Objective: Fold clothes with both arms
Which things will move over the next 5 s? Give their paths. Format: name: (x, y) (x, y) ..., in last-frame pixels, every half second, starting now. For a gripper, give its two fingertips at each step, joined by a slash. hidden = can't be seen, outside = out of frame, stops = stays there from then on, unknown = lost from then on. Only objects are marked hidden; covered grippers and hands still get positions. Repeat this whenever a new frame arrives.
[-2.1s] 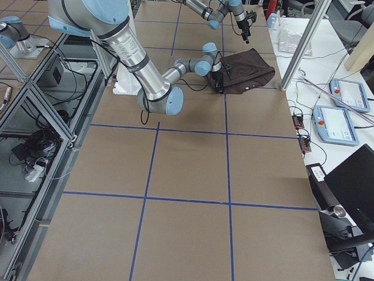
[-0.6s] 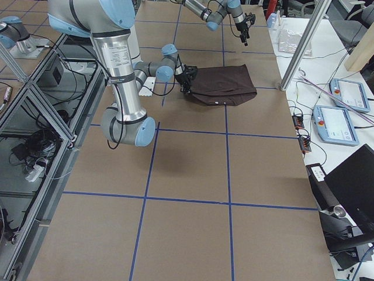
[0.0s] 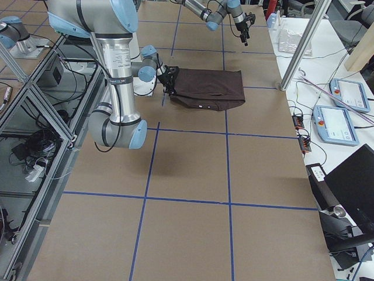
robot's right gripper: (176, 94)/(175, 95) (173, 88)/(172, 95) (169, 86)/(170, 94) (170, 91)/(170, 92) (170, 91)/(170, 92) (171, 95)/(171, 95) (165, 98)/(165, 98) (166, 93)/(165, 97) (182, 86)/(181, 96) (184, 90)/(185, 96) (180, 94)/(180, 95)

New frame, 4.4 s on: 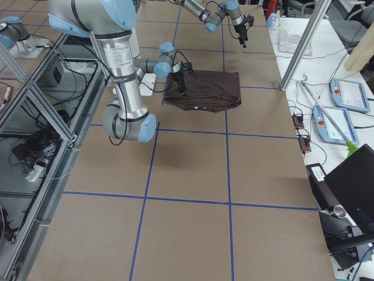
robot's left gripper: (246, 42)/(244, 49) (246, 43)/(244, 49) (246, 43)/(244, 50) (246, 43)/(244, 50) (246, 43)/(244, 50) (232, 50)/(231, 55) (199, 59)/(201, 60) (180, 69)/(182, 69) (176, 71)/(178, 71) (173, 72)/(175, 73) (171, 72)/(173, 73)
robot's right gripper: (185, 90)/(185, 96) (180, 94)/(180, 95) (181, 95)/(181, 95) (179, 102)/(179, 102) (178, 98)/(178, 102) (181, 87)/(181, 98) (184, 83)/(182, 96) stops

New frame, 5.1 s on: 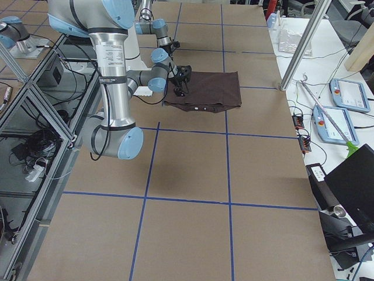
robot's right gripper: (186, 83)/(184, 96) (186, 84)/(184, 96) (186, 86)/(183, 97) (181, 86)/(177, 94) (175, 93)/(170, 99) (176, 96)/(172, 102) (175, 99)/(171, 105) (174, 99)/(171, 105) (174, 100)/(170, 106) (174, 101)/(170, 106) (172, 102)/(172, 103)

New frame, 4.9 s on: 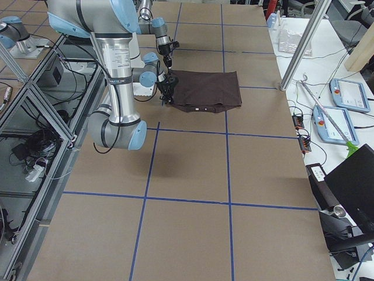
dark brown shirt: (203, 91) (199, 88) (196, 85) (192, 82) (196, 83) (200, 83) (200, 83) (200, 84) (201, 84) (202, 85) (204, 85)
robot's left gripper: (170, 74)/(170, 74) (170, 73)/(170, 73) (165, 58)/(165, 58) (167, 45)/(167, 45) (191, 50)/(191, 50) (208, 57)/(208, 57) (213, 64)/(213, 65) (214, 60)/(214, 63) (215, 56)/(215, 61) stops
robot's right gripper: (173, 102)/(171, 104) (172, 100)/(172, 100) (171, 84)/(171, 85) (171, 78)/(171, 78) (195, 81)/(195, 81) (210, 88)/(210, 88) (212, 93)/(212, 93) (215, 85)/(212, 90) (204, 78)/(203, 86) (204, 83)/(203, 91) (215, 89)/(215, 95)

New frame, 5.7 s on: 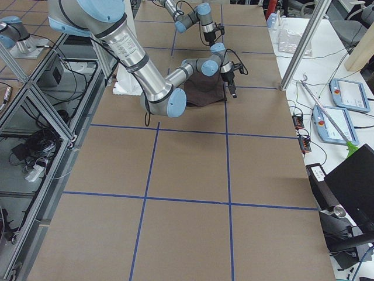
robot's left gripper: (214, 56)/(214, 61) (215, 63)/(215, 69) (216, 67)/(217, 74) (221, 64)/(222, 71) (230, 55)/(230, 63) (228, 44)/(227, 51) (226, 15)/(222, 22) outside outside outside outside
robot's right gripper: (238, 88)/(239, 96) (238, 83)/(239, 92) (237, 84)/(238, 93) (237, 85)/(238, 94) (237, 86)/(238, 95) (236, 88)/(238, 98) (233, 113)/(238, 126) (203, 166)/(208, 185) (173, 187)/(172, 208) (176, 178)/(175, 198) (176, 177)/(176, 198)

